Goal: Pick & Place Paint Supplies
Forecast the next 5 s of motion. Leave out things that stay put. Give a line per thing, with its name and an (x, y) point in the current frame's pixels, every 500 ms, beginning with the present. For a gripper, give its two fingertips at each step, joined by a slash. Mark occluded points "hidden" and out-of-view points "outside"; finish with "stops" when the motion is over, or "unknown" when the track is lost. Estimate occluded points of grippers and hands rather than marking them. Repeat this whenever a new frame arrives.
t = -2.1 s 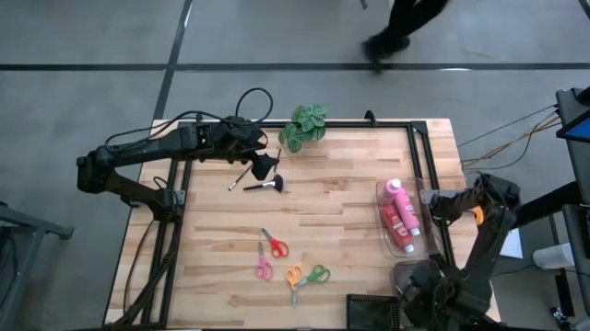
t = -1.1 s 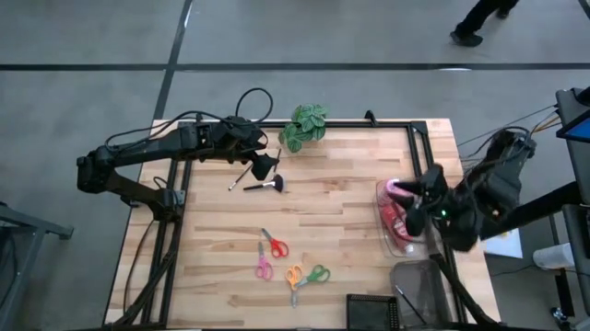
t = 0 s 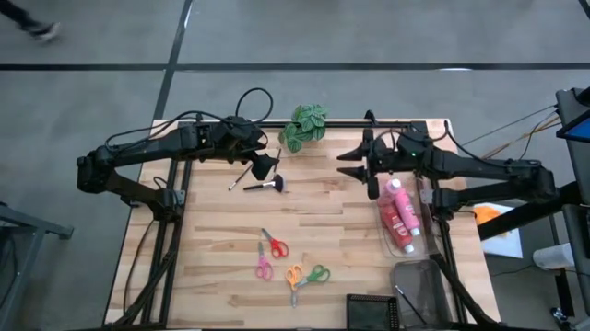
robot's right gripper: (337, 170)/(336, 160) (334, 173)/(333, 163) (327, 178)/(327, 169) (323, 182)/(323, 173) (321, 185)/(321, 177) (319, 192)/(319, 184) (322, 196)/(320, 188) (341, 181)/(340, 173) (369, 188)/(367, 180) (385, 195)/(383, 186) (396, 194)/(393, 185)

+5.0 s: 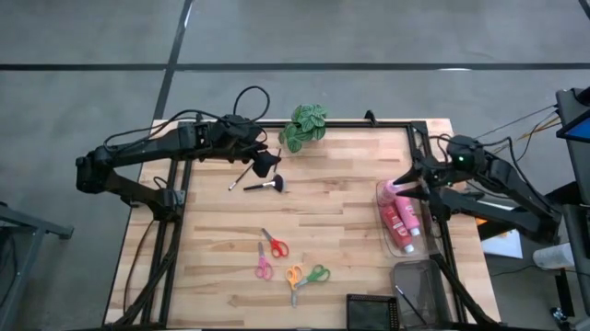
robot's left gripper: (268, 147)/(280, 159) (268, 147)/(280, 158) (267, 145)/(280, 157) (267, 145)/(280, 157) (259, 161)/(269, 177) (266, 172)/(271, 192) (265, 177)/(269, 196) (261, 182)/(264, 200) (259, 187)/(262, 203) (263, 192)/(264, 195) (269, 195)/(270, 196)
robot's right gripper: (395, 194)/(393, 185) (414, 197)/(411, 186) (422, 202)/(419, 192) stops

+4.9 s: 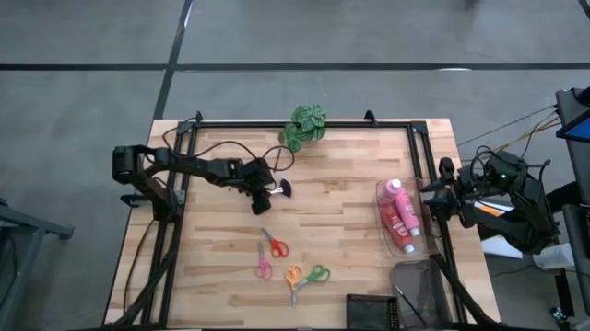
black fan brush: (273, 191) (295, 194) (325, 216) (351, 244) (350, 257) (348, 260) (347, 264) stops
robot's left gripper: (268, 195)/(268, 196) (290, 196)/(290, 198) (319, 217)/(319, 219) (344, 245)/(344, 246) (344, 258)/(344, 260) (341, 259)/(341, 261) (342, 255)/(341, 264) (348, 216)/(347, 229) (290, 170)/(289, 186) (234, 163)/(232, 178) (237, 161)/(236, 176)

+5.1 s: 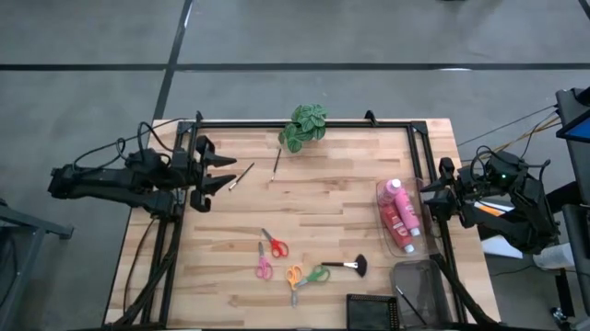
robot's left gripper: (237, 161)/(236, 176) (243, 172)/(243, 186) (235, 190)/(235, 203) stops
robot's right gripper: (422, 203)/(419, 193) (422, 203)/(419, 193) (422, 203)/(419, 193) (423, 200)/(419, 191) (421, 192)/(416, 183) (382, 192)/(378, 183) (365, 211)/(364, 201) (360, 254)/(361, 244) (350, 269)/(350, 259) stops

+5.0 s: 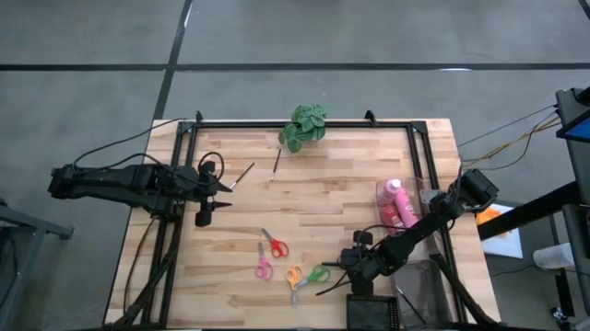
black fan brush: (347, 265) (348, 263) (354, 259) (356, 257) (356, 257) (356, 257) (356, 257) (355, 256) (355, 256) (362, 258) (373, 263)
robot's right gripper: (350, 269)/(350, 263) (350, 267)/(350, 264) (356, 260)/(356, 259) (373, 266)/(373, 265) (360, 253)/(361, 249) (351, 265)/(350, 253) (350, 264)/(349, 253) (348, 257)/(348, 255) stops

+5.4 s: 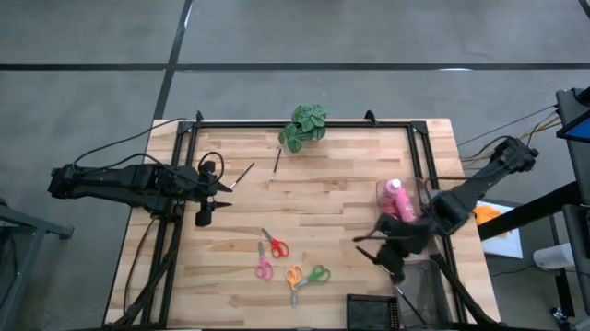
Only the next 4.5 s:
black fan brush: (382, 267) (410, 293) (416, 300) hidden hidden hidden (417, 293) stops
robot's right gripper: (374, 263)/(375, 262) (406, 291)/(408, 290) (419, 294)/(422, 292) (417, 289)/(420, 288) (415, 291)/(421, 286) (413, 293)/(421, 287) (390, 252)/(394, 244) (357, 221)/(358, 210) (347, 214)/(345, 203) (348, 213)/(346, 202)

